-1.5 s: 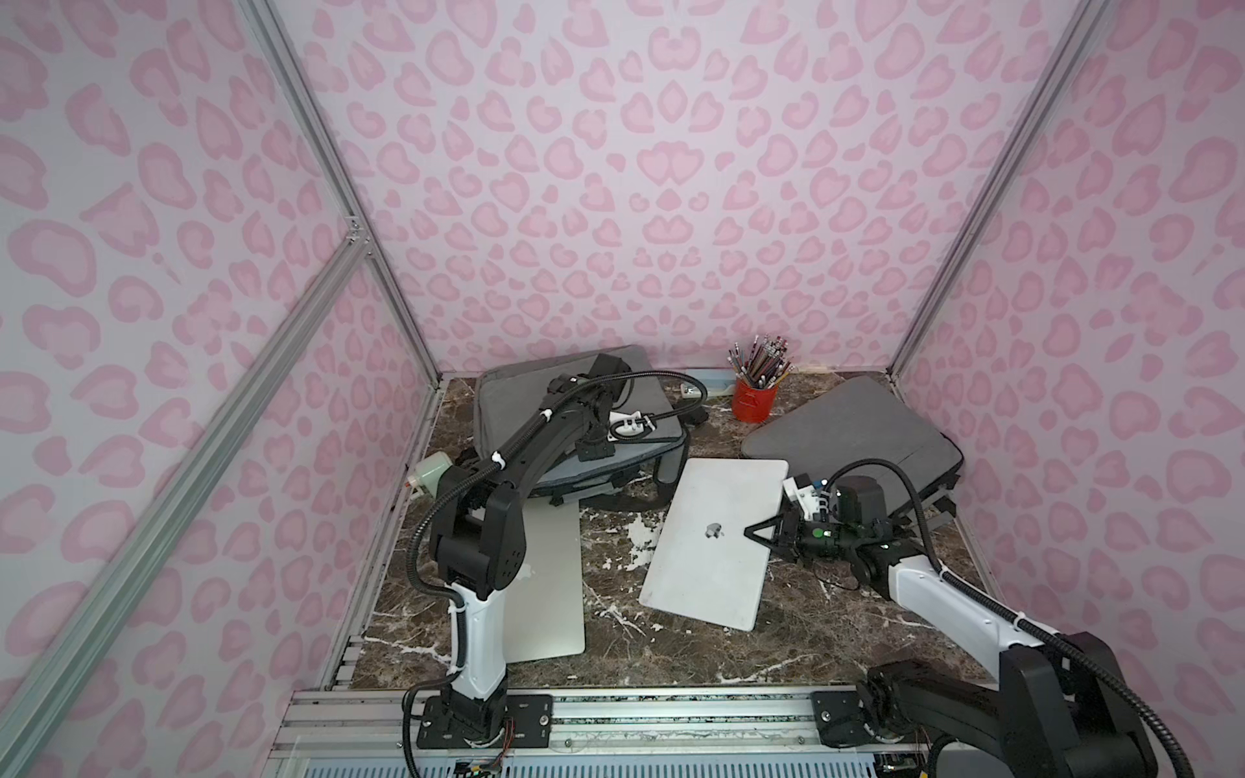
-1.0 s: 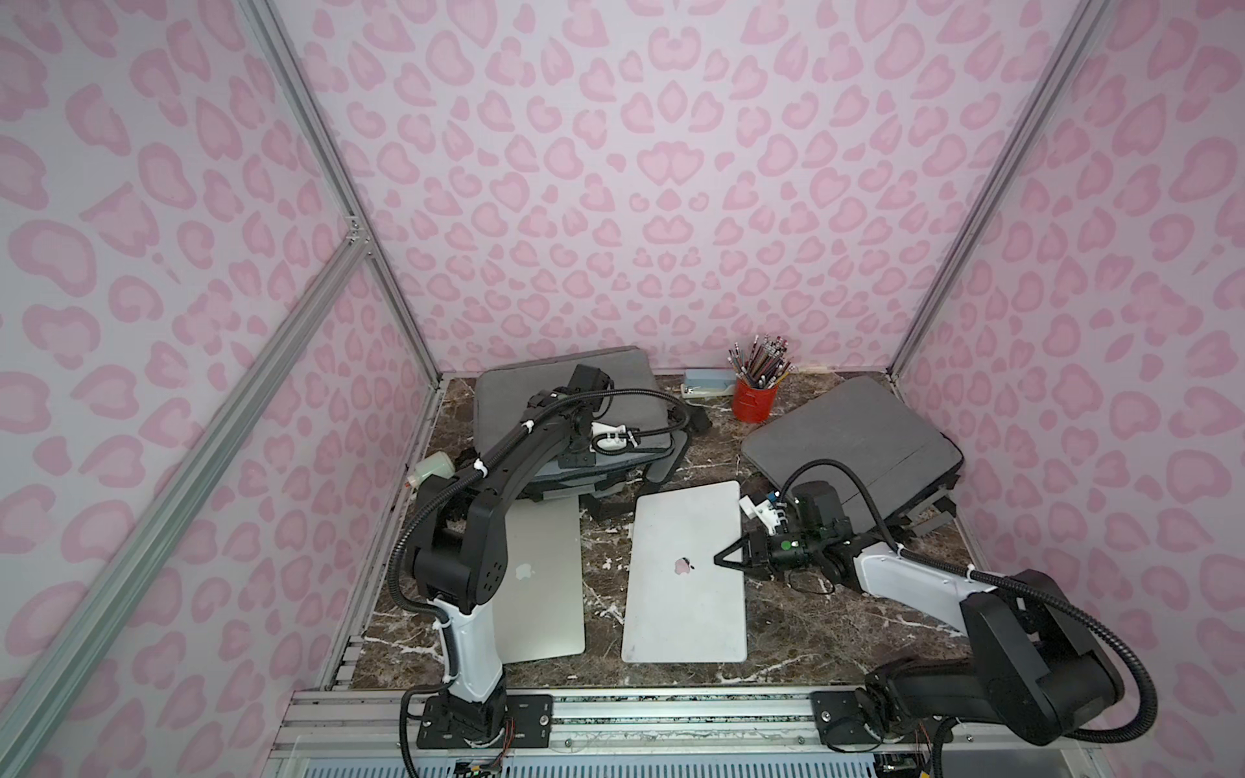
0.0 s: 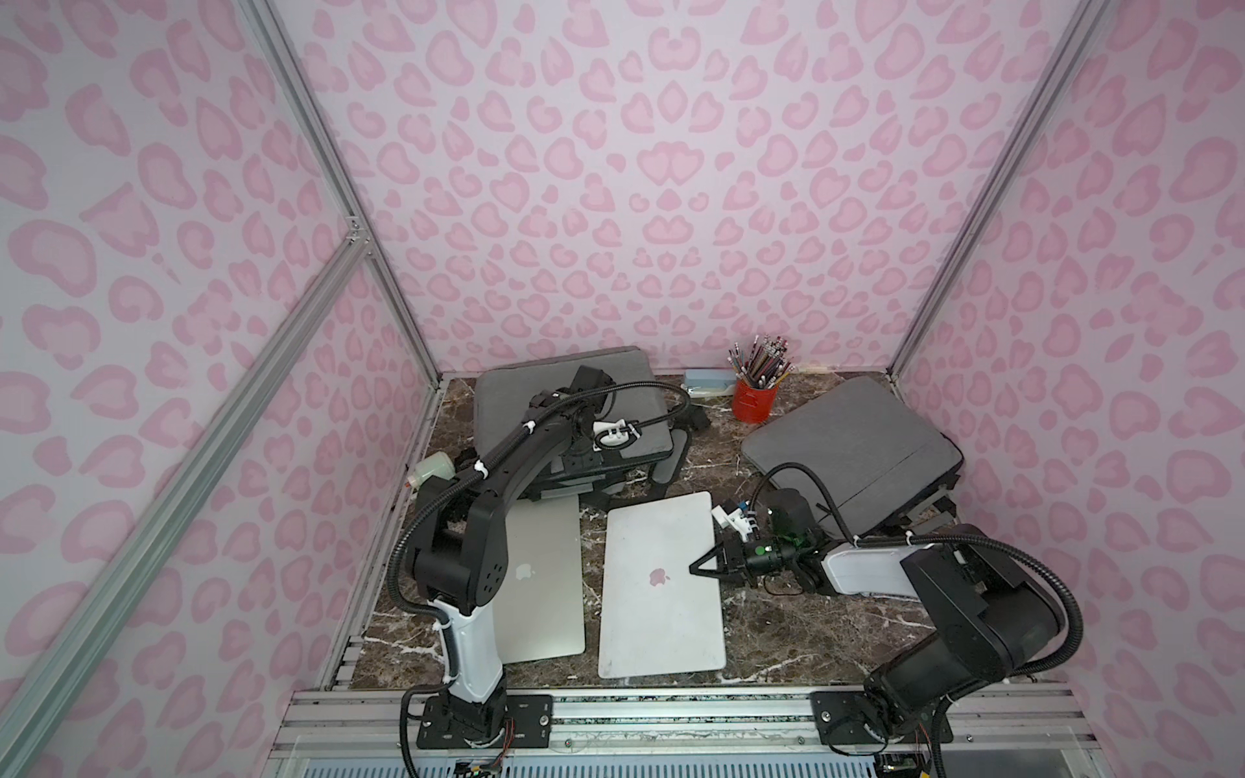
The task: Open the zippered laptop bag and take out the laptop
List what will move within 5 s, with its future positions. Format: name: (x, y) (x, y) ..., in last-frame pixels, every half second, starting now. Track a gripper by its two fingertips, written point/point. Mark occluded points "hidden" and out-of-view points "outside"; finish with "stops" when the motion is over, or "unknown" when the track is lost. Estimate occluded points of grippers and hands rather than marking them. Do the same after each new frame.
soft grey laptop bag: (852, 455) (852, 455) (852, 455) (852, 455) (852, 455) (852, 455) (852, 455) (852, 455) (843, 456) (829, 462) (824, 465)
robot's left gripper: (576, 440)/(582, 466) (585, 434)/(604, 466) (592, 465)/(621, 486) (596, 508)/(627, 517) (616, 506)/(649, 508) (703, 501)/(737, 499) (742, 510)/(772, 503) (751, 513)/(780, 505) (752, 521)/(781, 512) stops
robot's right gripper: (690, 570)/(692, 572) (675, 557)/(676, 559) (674, 557)/(679, 564) (687, 564)/(697, 570) (737, 505)/(760, 509) (819, 465)/(867, 482) (865, 507)/(903, 537) (850, 513)/(873, 536) (843, 520)/(845, 521) (821, 522)/(822, 523) (810, 525)/(810, 526)

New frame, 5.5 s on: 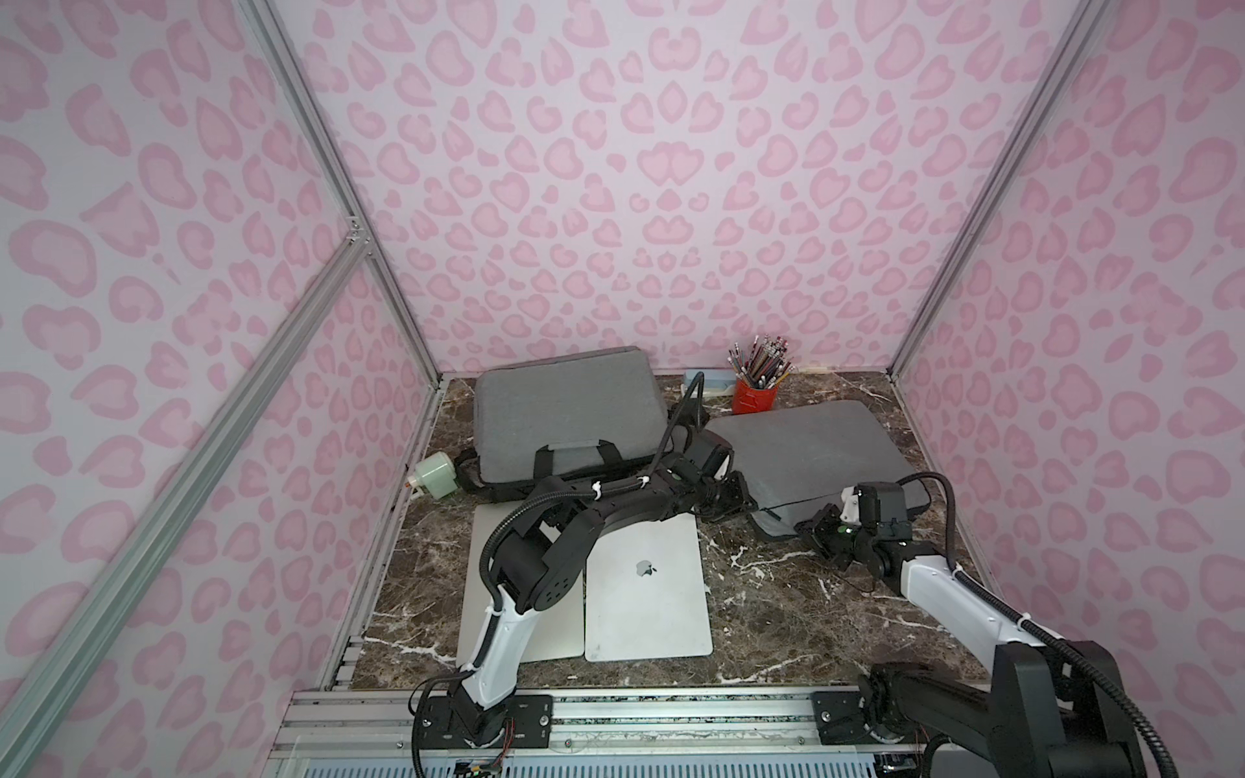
soft grey laptop bag: (817, 467) (795, 468) stops
robot's left gripper: (752, 507)/(757, 505) (736, 517)/(741, 516) (736, 531)/(741, 530) (733, 534)/(739, 532) (731, 527)/(736, 525) (732, 527)/(738, 524) (728, 522)/(738, 518) (713, 520)/(731, 519) (720, 533)/(731, 543) (730, 522)/(739, 534) (735, 516)/(740, 525)
robot's right gripper: (796, 528)/(797, 530) (780, 528)/(786, 533) (774, 529)/(795, 536) (746, 522)/(778, 510) (749, 565)/(765, 532) (750, 562)/(760, 530) (755, 538)/(755, 537) (760, 532)/(761, 530) stops

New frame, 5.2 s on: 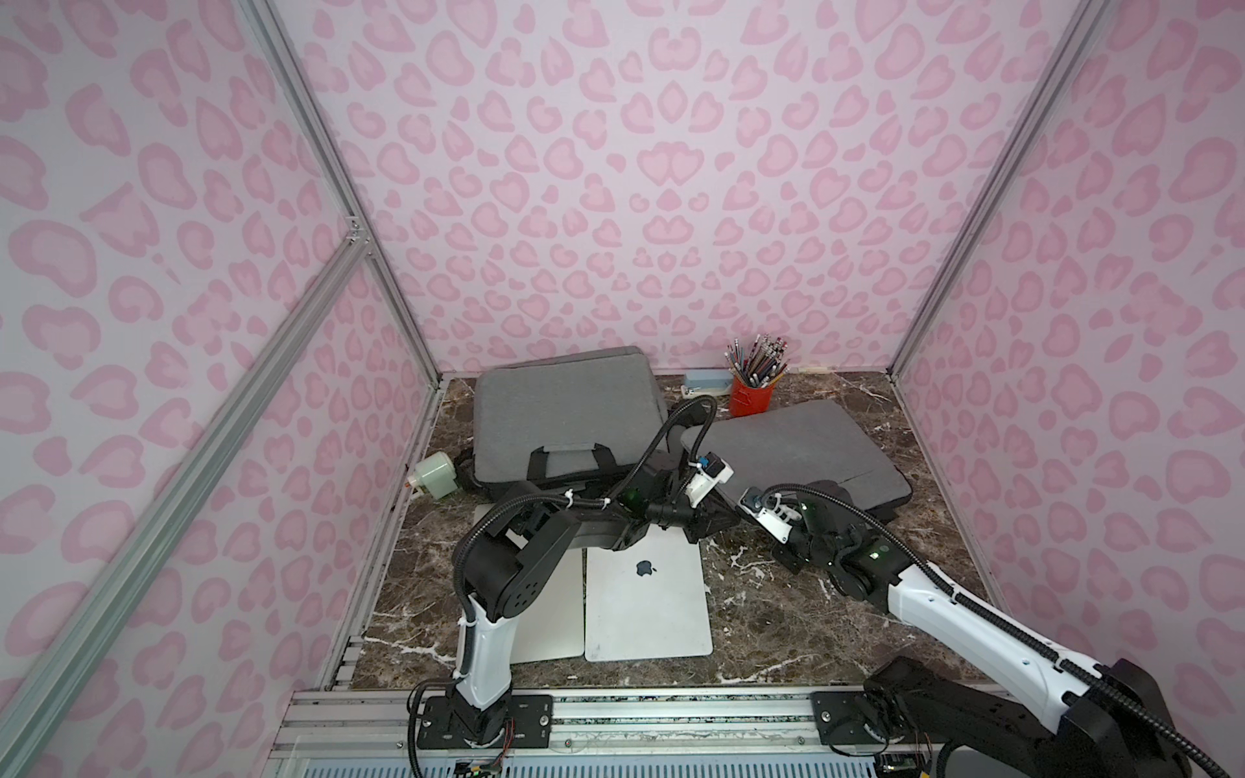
robot's left gripper: (738, 518)/(740, 523) (742, 524)/(742, 525) (757, 541)/(757, 542) (741, 526)/(748, 534) (710, 508)/(736, 507) (712, 514)/(738, 500) (728, 502)/(733, 499) (727, 494)/(731, 492) stops
robot's right gripper: (762, 526)/(763, 524) (762, 526)/(763, 524) (761, 535)/(762, 534) (760, 532)/(761, 531) (765, 534)/(766, 533) (763, 535)/(764, 534) (760, 539)/(761, 538) (752, 522)/(772, 501) (746, 524)/(775, 519) (735, 532)/(770, 540) (741, 538)/(769, 547)

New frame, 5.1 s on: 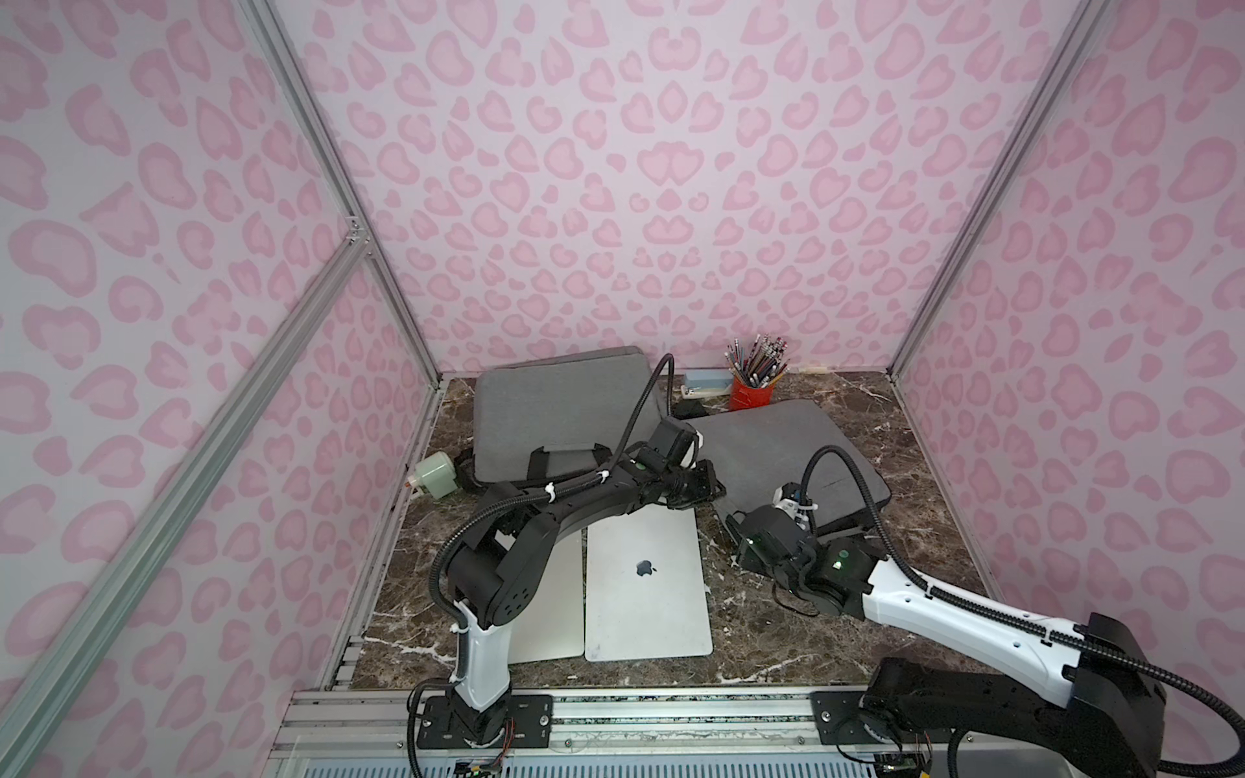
robot's right gripper: (744, 539)/(770, 548) (763, 554)/(784, 562) (760, 556)/(777, 560) (752, 555)/(767, 555) (748, 564)/(767, 560) (737, 558)/(751, 553) (741, 555)/(750, 551) (736, 558)/(746, 553) (736, 556)/(743, 551) (740, 555)/(749, 552) (744, 550)/(754, 548)

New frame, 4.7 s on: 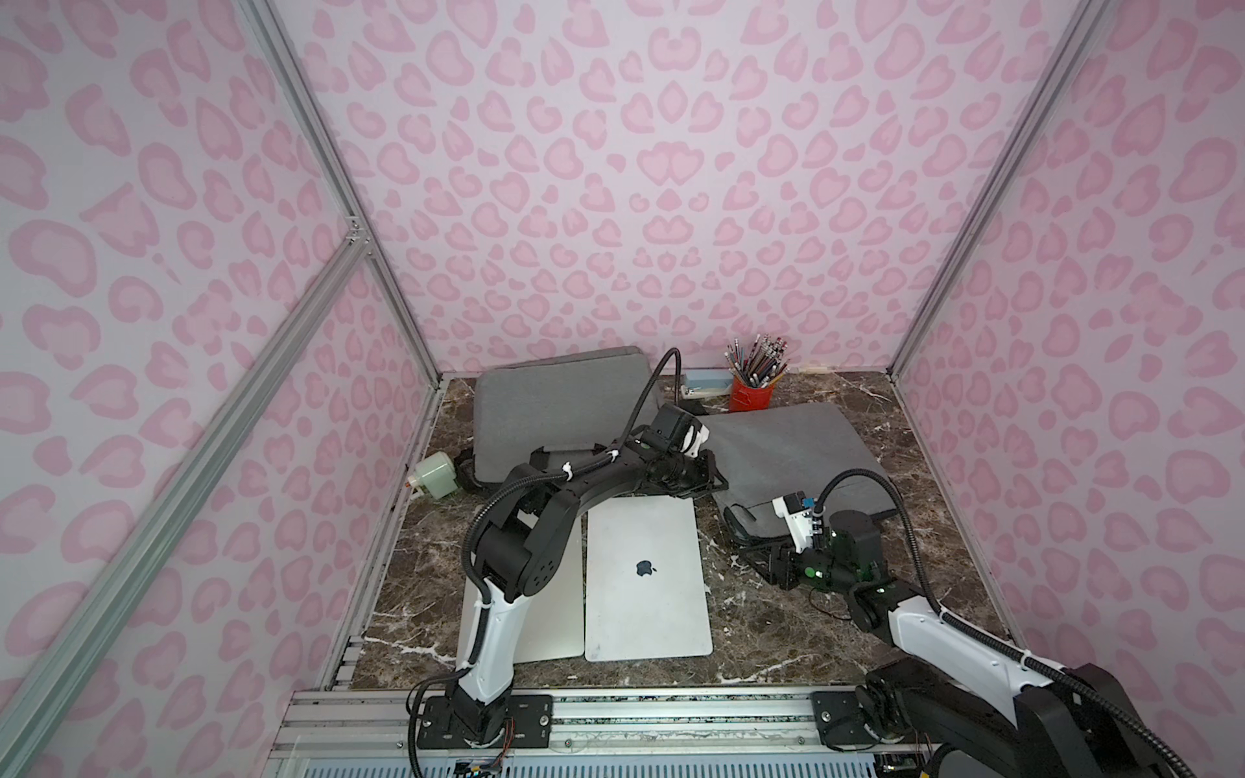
robot's right gripper: (740, 553)/(751, 549) (740, 548)/(751, 545) (751, 540)/(762, 537) (752, 539)/(753, 539) (759, 539)/(760, 539) (779, 543)/(779, 543) (820, 531)/(821, 531) (873, 522)/(874, 523) (903, 516)/(904, 516) (895, 516)/(897, 516) (901, 489)/(926, 499)

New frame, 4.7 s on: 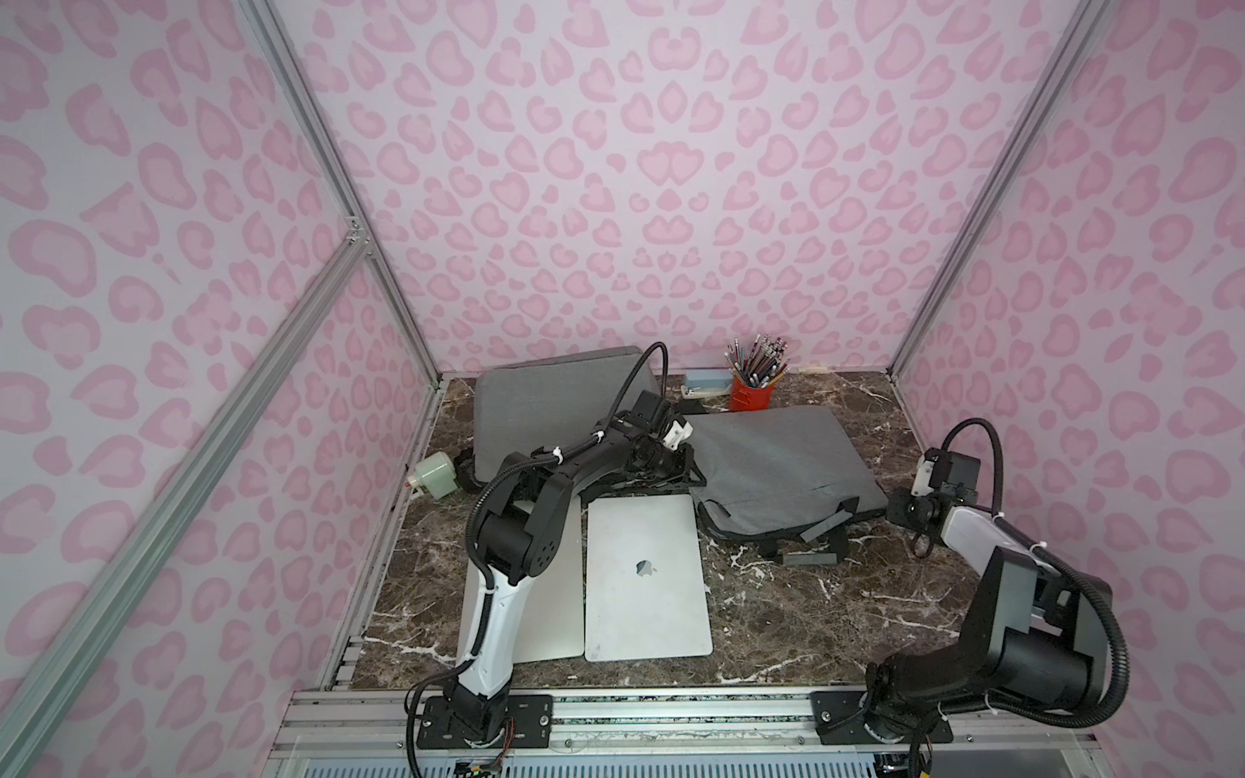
soft grey laptop bag: (784, 473) (785, 475) (785, 477) (784, 477) (784, 478) (783, 478) (782, 477) (758, 468) (714, 451) (663, 431) (596, 407)
robot's left gripper: (701, 485)/(705, 483) (703, 488)/(708, 486) (698, 488)/(708, 486) (686, 483)/(707, 481) (681, 506)/(703, 504) (688, 511)/(708, 509) (699, 509)/(703, 508) (703, 504)/(706, 504) (663, 491)/(665, 491) (568, 457)/(571, 457) (513, 434)/(515, 433)
robot's right gripper: (898, 509)/(910, 512) (889, 479)/(925, 493) (872, 481)/(915, 500) (866, 478)/(908, 496) (864, 480)/(904, 490) (853, 480)/(888, 488) (854, 476)/(864, 479) (871, 477)/(875, 478) (846, 464)/(850, 465) (745, 429)/(749, 429) (670, 399)/(673, 399)

